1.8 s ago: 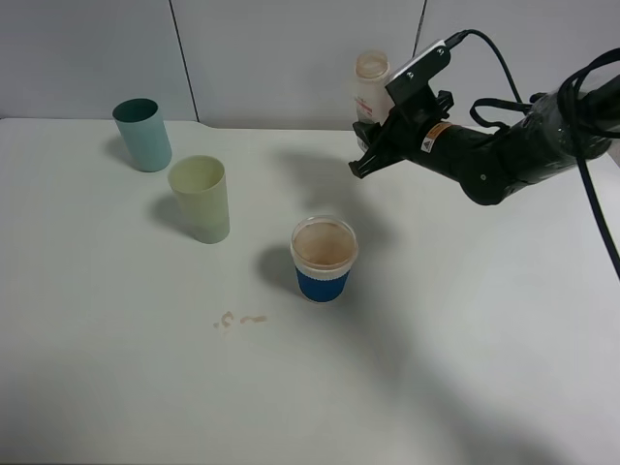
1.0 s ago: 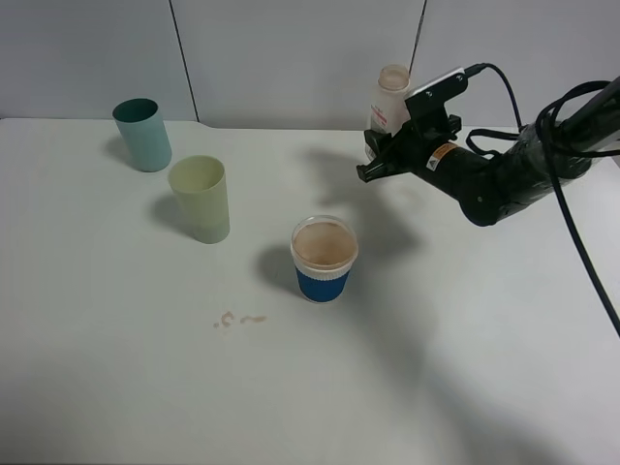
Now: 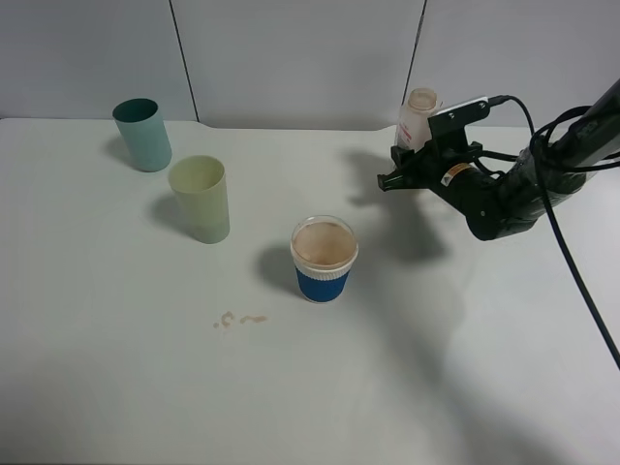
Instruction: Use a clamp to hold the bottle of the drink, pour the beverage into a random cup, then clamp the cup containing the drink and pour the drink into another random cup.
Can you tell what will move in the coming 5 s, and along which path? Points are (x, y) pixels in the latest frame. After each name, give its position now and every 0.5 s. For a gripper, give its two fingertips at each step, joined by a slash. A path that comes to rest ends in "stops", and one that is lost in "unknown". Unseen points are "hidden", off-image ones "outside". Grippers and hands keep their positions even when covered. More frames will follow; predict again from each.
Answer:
clear plastic drink bottle: (415, 139) (425, 139) (434, 139) stops
right gripper: (394, 150)/(429, 148) (404, 150)/(439, 149) (412, 148)/(447, 148) (412, 148)/(447, 148) (401, 152)/(454, 151) (396, 155)/(458, 153) (399, 150)/(462, 147) (404, 140)/(467, 134) (412, 117)/(477, 107) (433, 66)/(499, 54) (472, 33)/(532, 22)

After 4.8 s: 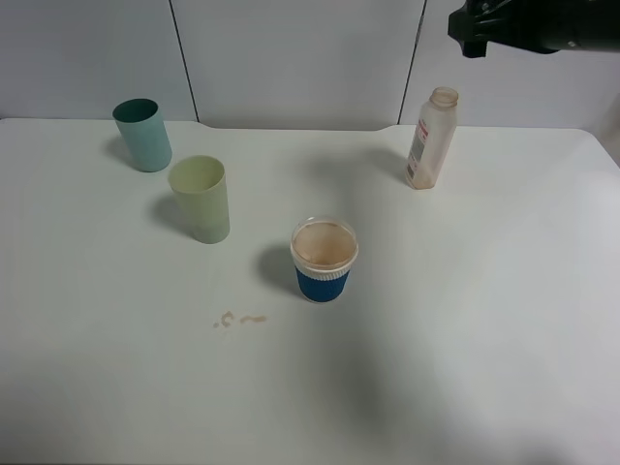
right gripper: (453, 23)/(518, 15) (499, 47)/(553, 34) (545, 70)/(588, 54) (581, 89)/(616, 70) outside outside outside outside outside outside outside

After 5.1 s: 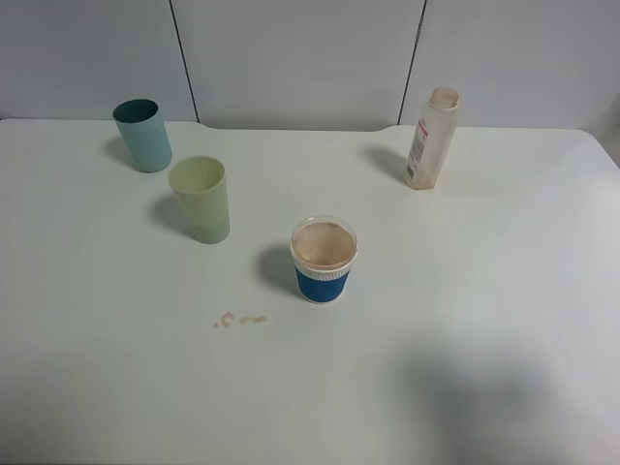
left gripper: outside outside outside outside outside outside outside outside (56, 183)/(44, 165) (103, 209)/(69, 186) (150, 235)/(94, 208)

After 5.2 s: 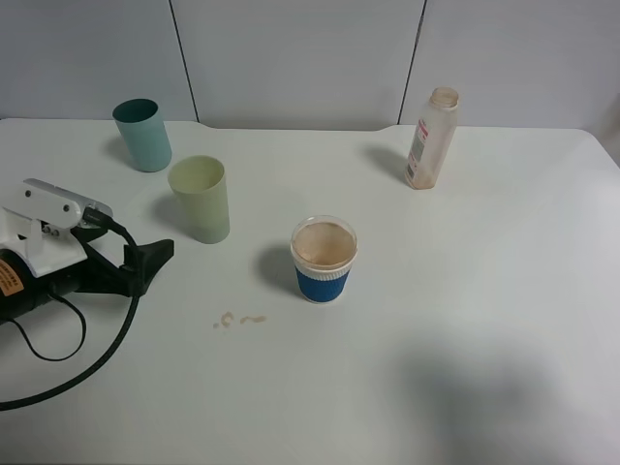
left gripper: (172, 247)/(107, 218) (178, 265)/(115, 237) (181, 257)/(118, 228) (184, 252)/(121, 223) (194, 245)/(134, 214) (211, 234)/(154, 202) (223, 227)/(170, 195) (231, 210)/(182, 179) (243, 217)/(191, 183) (255, 226)/(200, 189) (251, 220)/(198, 186)

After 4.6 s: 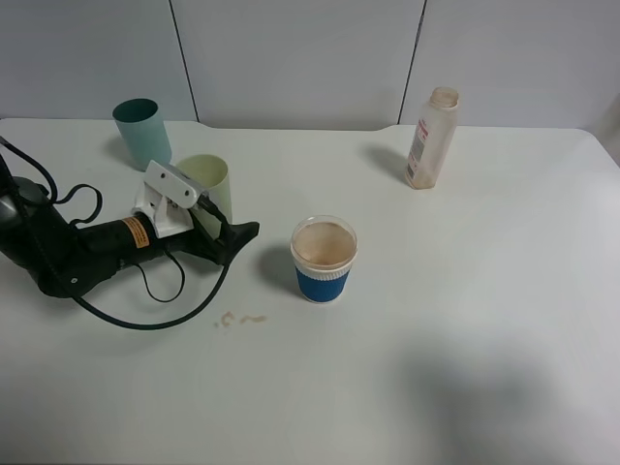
light green cup: (205, 197) (203, 188) (200, 180) (196, 173) (187, 171) (177, 168) (172, 167) (190, 173) (212, 162) (233, 175) (248, 178)
left gripper: (258, 228)/(201, 190) (249, 218)/(197, 185) (241, 209)/(192, 179) (232, 201)/(186, 175) (221, 200)/(176, 174) (209, 199)/(166, 173) (202, 199)/(161, 173) (217, 207)/(179, 174) (236, 201)/(203, 163) (253, 216)/(225, 172) (266, 217)/(240, 172)

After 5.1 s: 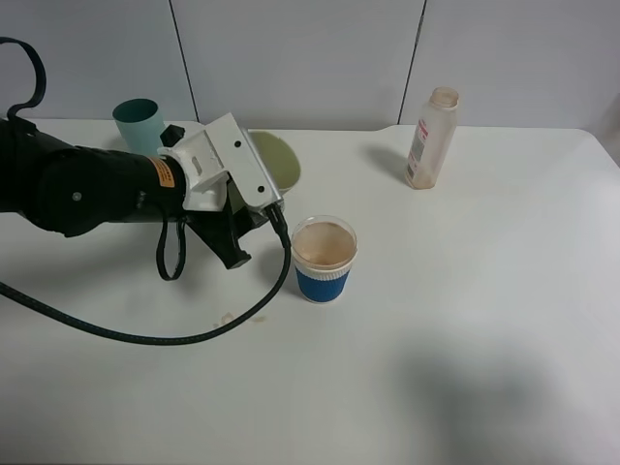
light green cup: (251, 177) (257, 182) (264, 187) (265, 194) (263, 202) (260, 198) (261, 195) (263, 197) (266, 195) (271, 194) (274, 194)
left gripper: (268, 215)/(243, 171) (271, 219)/(250, 175) (274, 223)/(257, 179) (272, 229)/(261, 184) (267, 237)/(261, 189) (262, 233)/(260, 184) (262, 231)/(261, 183) (263, 234)/(264, 185) (265, 232)/(269, 183) (269, 230)/(276, 182) (271, 229)/(280, 182)

